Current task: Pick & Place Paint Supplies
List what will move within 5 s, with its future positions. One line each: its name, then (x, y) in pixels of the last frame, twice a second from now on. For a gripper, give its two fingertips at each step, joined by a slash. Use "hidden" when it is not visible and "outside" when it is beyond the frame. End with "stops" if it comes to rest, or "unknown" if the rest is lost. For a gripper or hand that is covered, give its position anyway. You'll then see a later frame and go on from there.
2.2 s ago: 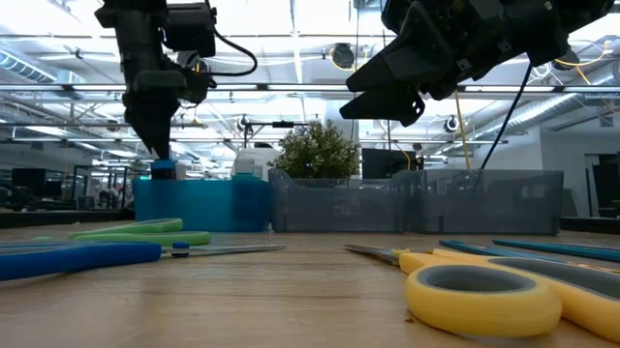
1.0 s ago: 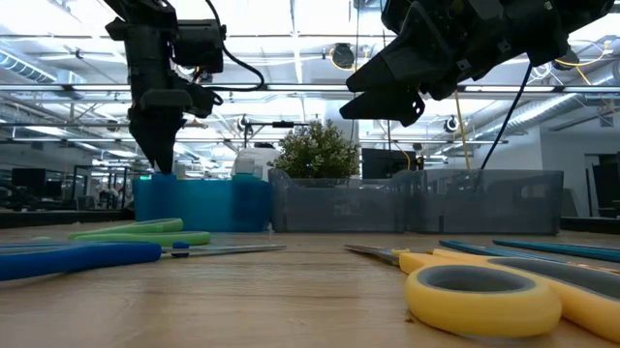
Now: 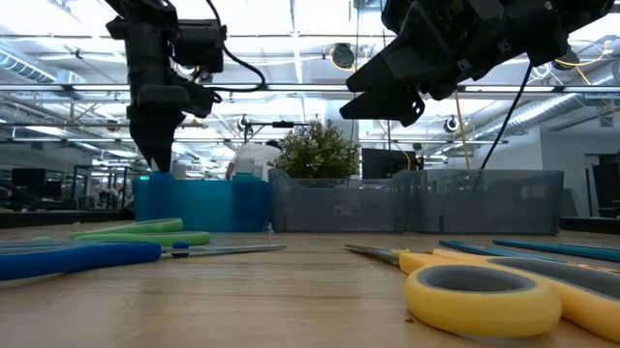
robot's left gripper: (161, 174)/(167, 171) (177, 148)/(184, 141) (182, 84)/(186, 68) (155, 19)/outside (151, 65)/(145, 45) (147, 20)/outside (134, 43)/(105, 13) (129, 37)/(94, 7) (130, 30)/outside stops
robot's right gripper: (353, 85)/(348, 111) (353, 85)/(348, 111) (355, 89)/(350, 114) (355, 87)/(350, 113) (356, 88)/(351, 114) (355, 87)/(351, 114) (394, 25)/(367, 78) outside outside outside outside

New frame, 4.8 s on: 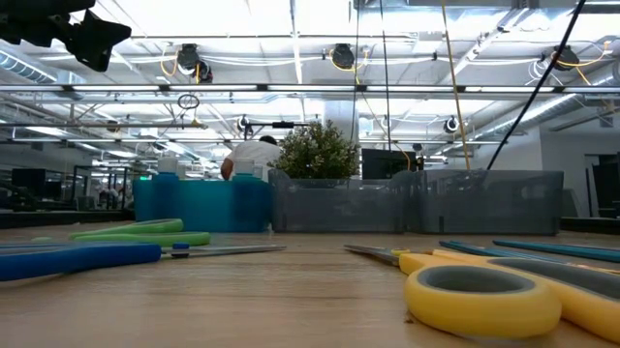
red-handled scissors: hidden hidden hidden (603, 192) (550, 143) (482, 90) (474, 121) (481, 162) (484, 171) (489, 194) (494, 225)
robot's right gripper: outside outside outside outside (576, 112)/(575, 114) (480, 91)/(479, 91) (483, 127)/(483, 126) (485, 148)/(484, 147) (495, 157)/(494, 156) stops

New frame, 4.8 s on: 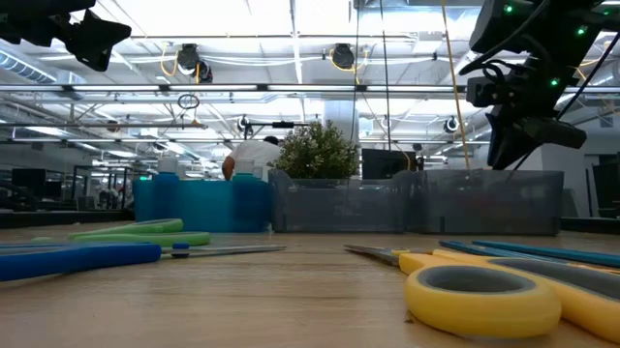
robot's left gripper: (129, 29)/outside (129, 29)/outside (129, 29)/outside (129, 29)/outside (132, 10)/outside outside outside (212, 3)/outside (190, 148)/(187, 131) (163, 194)/(172, 195) (147, 236)/(152, 246)
robot's right gripper: (497, 160)/(493, 156) (482, 156)/(478, 151) (411, 87)/(409, 96) outside/(412, 10) (445, 3)/(424, 31) (445, 5)/(425, 33) (445, 6)/(425, 34) (445, 10)/(426, 38) (445, 14)/(426, 41) stops

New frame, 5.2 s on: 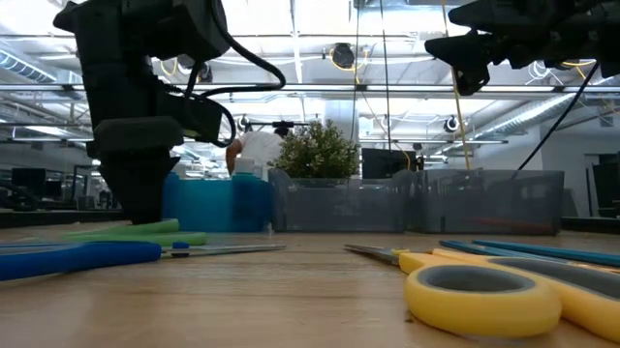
green-handled scissors: (122, 234) (138, 200) (154, 165) (179, 135) (177, 92) (137, 39) (115, 5) (155, 4) (206, 2) (225, 3) (214, 2)
robot's left gripper: (151, 237)/(158, 245) (157, 237)/(159, 239) (203, 171)/(204, 171) (233, 115)/(233, 114) (256, 76)/(256, 75) (266, 20)/(263, 10) (235, 43)/(232, 35) (262, 64)/(261, 55) (290, 19)/(287, 3) (290, 26)/(287, 8) (298, 19)/(293, 3)
robot's right gripper: (446, 16)/(426, 42) (446, 16)/(426, 43) (445, 19)/(426, 45) (431, 14)/(413, 43) (344, 36)/(333, 57) (273, 72)/(269, 47) (272, 42)/(271, 19) (275, 15)/outside (276, 7)/outside outside outside

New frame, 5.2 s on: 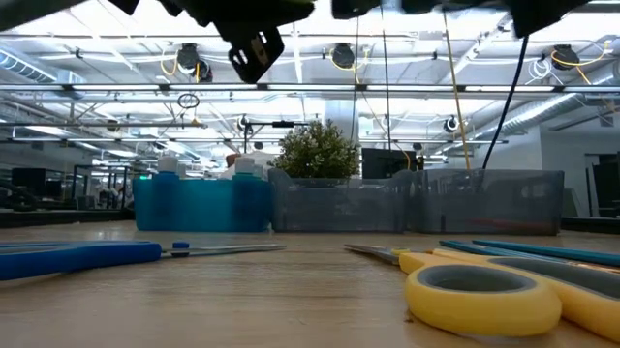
green-handled scissors: (208, 2) (290, 21) (372, 39) (453, 58) hidden hidden hidden hidden (450, 121) (460, 155) (469, 189)
robot's left gripper: (307, 12)/outside (320, 51)/(319, 40) (318, 60)/(318, 49) (317, 67)/(317, 57) (317, 68)/(318, 58) (324, 57)/(324, 47) stops
robot's right gripper: outside outside outside (485, 42)/(485, 43) (491, 45)/(492, 46) outside outside (461, 32)/(462, 33) (461, 99)/(461, 98) (456, 130)/(458, 129) (454, 130)/(459, 128)

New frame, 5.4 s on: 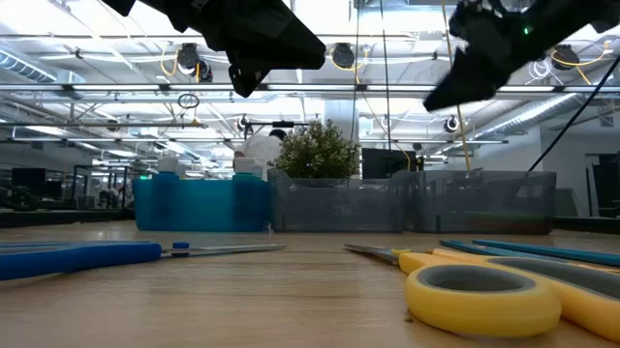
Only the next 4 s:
robot's left gripper: (323, 61)/(323, 51) (323, 60)/(323, 50) (324, 58)/(325, 48) (329, 49)/(329, 39) outside outside (159, 11)/outside (190, 62)/(191, 54) (190, 64)/(188, 54)
robot's right gripper: (426, 99)/(429, 104) (410, 13)/(398, 35) outside outside outside outside outside outside outside

